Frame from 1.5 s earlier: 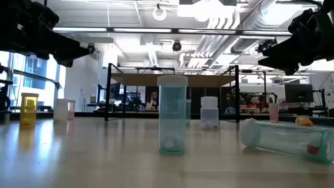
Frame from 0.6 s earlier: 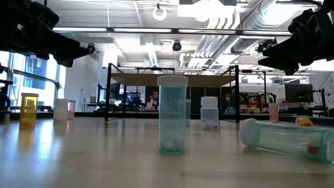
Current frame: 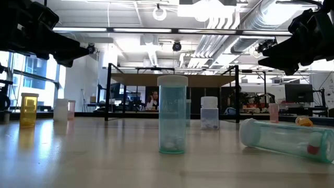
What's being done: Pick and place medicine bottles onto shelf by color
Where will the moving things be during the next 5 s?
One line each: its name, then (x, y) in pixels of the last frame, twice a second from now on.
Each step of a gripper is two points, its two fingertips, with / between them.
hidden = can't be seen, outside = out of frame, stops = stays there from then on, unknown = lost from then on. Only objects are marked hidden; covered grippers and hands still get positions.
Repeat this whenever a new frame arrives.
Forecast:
robot's left gripper: (89, 52)/(80, 46) (89, 52)/(80, 46) (89, 52)/(80, 46) (89, 52)/(80, 46) (90, 49)/(82, 39) stops
robot's right gripper: (261, 56)/(257, 64) (261, 56)/(257, 64) (261, 56)/(257, 64) (261, 56)/(257, 64) (261, 56)/(257, 64) (261, 54)/(257, 63) (259, 35)/(255, 47) outside/(261, 4) outside/(243, 6) (241, 25)/(235, 32) (229, 56)/(226, 61)

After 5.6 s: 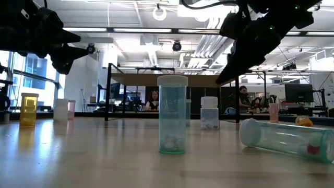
clear square bottle with white cap: (209, 113) (209, 113) (209, 113) (209, 113) (209, 105) (204, 72) (206, 48) (210, 53) (211, 64) (211, 72) (211, 72)
robot's right gripper: (218, 82)/(216, 85) (211, 95)/(209, 97) (208, 96)/(206, 99) (207, 102)/(205, 105) (207, 103)/(206, 104) (200, 57)/(200, 62) (207, 35)/(209, 38) (209, 47)/(212, 49) (206, 64)/(209, 65) (207, 69)/(211, 70) (206, 68)/(212, 71)

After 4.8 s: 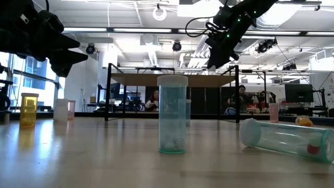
white medicine bottle: (61, 110) (61, 110) (61, 110) (61, 110) (61, 110) (61, 110) (61, 110) (61, 110) (61, 110) (65, 106) (83, 86)
robot's left gripper: (87, 58)/(80, 47) (87, 57)/(79, 47) (88, 63)/(81, 50) (89, 52)/(81, 37) (93, 50)/(89, 40) (76, 68)/(81, 64) (67, 86)/(75, 86) (62, 95)/(71, 97) (57, 102)/(67, 105) (59, 104)/(64, 107) (58, 104)/(62, 105)
robot's right gripper: (207, 69)/(212, 71) (207, 63)/(213, 65) (210, 42)/(215, 45) (208, 30)/(212, 35) (207, 27)/(211, 33) (206, 26)/(210, 31) (206, 26)/(210, 31) (206, 26)/(210, 31) (206, 26)/(210, 31) (206, 26)/(210, 31) (205, 22)/(207, 28)

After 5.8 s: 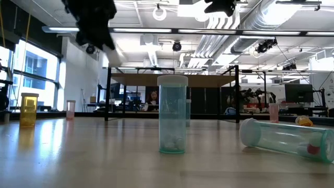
white medicine bottle: (111, 55) (134, 28) (150, 23) (162, 33) (169, 23) (169, 22) (170, 21) (169, 20) (173, 9) hidden hidden
robot's left gripper: (111, 53)/(114, 49) (137, 23)/(138, 17) (146, 23)/(147, 17) (160, 31)/(161, 26) (166, 21)/(167, 16) (166, 20)/(168, 15) (167, 19)/(169, 13) (168, 16)/(170, 9) (163, 7)/outside outside outside
robot's right gripper: (205, 3)/(204, 13) outside/(193, 9) (177, 9)/(175, 19) (172, 19)/(170, 27) (173, 21)/(171, 30) (173, 23)/(172, 29) (173, 22)/(172, 28) (172, 21)/(171, 27) (174, 15)/(174, 21) outside outside

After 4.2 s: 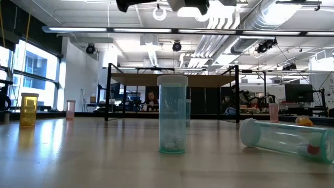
white medicine bottle: (176, 1) hidden hidden hidden hidden hidden hidden hidden hidden (159, 4) (168, 22)
robot's left gripper: outside outside outside outside outside outside outside outside outside outside (170, 30)/(173, 27)
robot's right gripper: outside/(176, 3) outside outside outside outside outside outside outside outside outside/(175, 5) outside/(182, 8)

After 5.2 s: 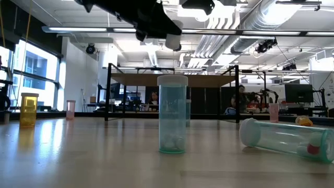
white medicine bottle: (174, 35) (180, 30) (183, 27) (184, 27) (183, 27) (186, 23) (196, 24) (210, 37) (221, 51) (216, 66) (214, 69)
robot's left gripper: (178, 37)/(181, 34) (187, 29)/(190, 25) (187, 30)/(190, 25) (187, 29)/(190, 25) (187, 28)/(191, 23) (186, 29)/(191, 23) (175, 18)/(181, 11) (168, 4)/outside stops
robot's right gripper: outside/(183, 8) (185, 1)/(183, 13) (182, 11)/(180, 22) (183, 15)/(182, 23) (183, 17)/(182, 23) (183, 17)/(182, 22) (196, 0)/(197, 6) (215, 10)/(217, 13) (218, 49)/(221, 52) (212, 62)/(215, 65) (210, 65)/(214, 67)

